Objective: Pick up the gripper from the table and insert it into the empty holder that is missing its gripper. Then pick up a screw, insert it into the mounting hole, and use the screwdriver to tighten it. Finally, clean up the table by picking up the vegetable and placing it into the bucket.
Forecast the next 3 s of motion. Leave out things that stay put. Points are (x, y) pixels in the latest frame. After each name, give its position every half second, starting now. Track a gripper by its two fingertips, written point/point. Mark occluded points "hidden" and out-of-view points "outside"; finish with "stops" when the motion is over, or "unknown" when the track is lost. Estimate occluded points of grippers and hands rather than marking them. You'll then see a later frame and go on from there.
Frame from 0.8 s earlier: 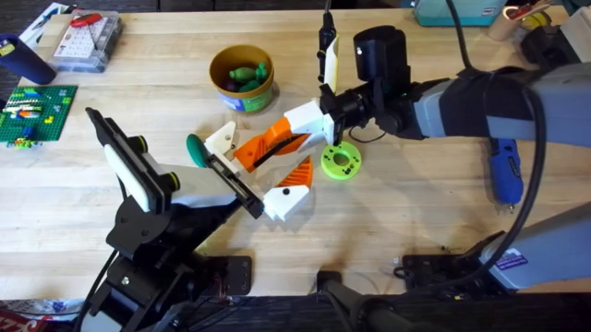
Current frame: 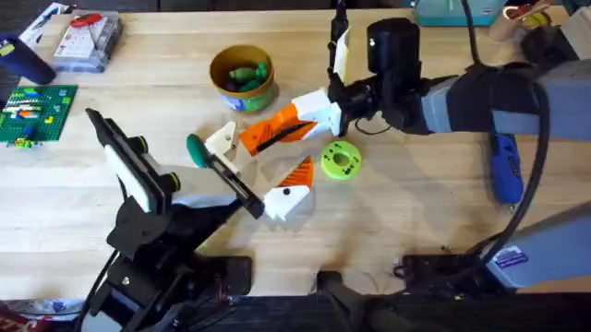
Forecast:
orange gripper finger piece: (258, 136) (253, 135) (248, 134) stops
left gripper: (234, 122)/(310, 155) (231, 121)/(308, 152) (229, 121)/(307, 150) (227, 121)/(305, 148) (229, 121)/(306, 149) (238, 121)/(307, 151) (268, 123)/(310, 155)
right gripper: (254, 145)/(252, 155) (244, 145)/(242, 156) (235, 146)/(232, 157) (225, 147)/(223, 158) (227, 146)/(224, 158) (228, 141)/(225, 158) (228, 124)/(225, 157)

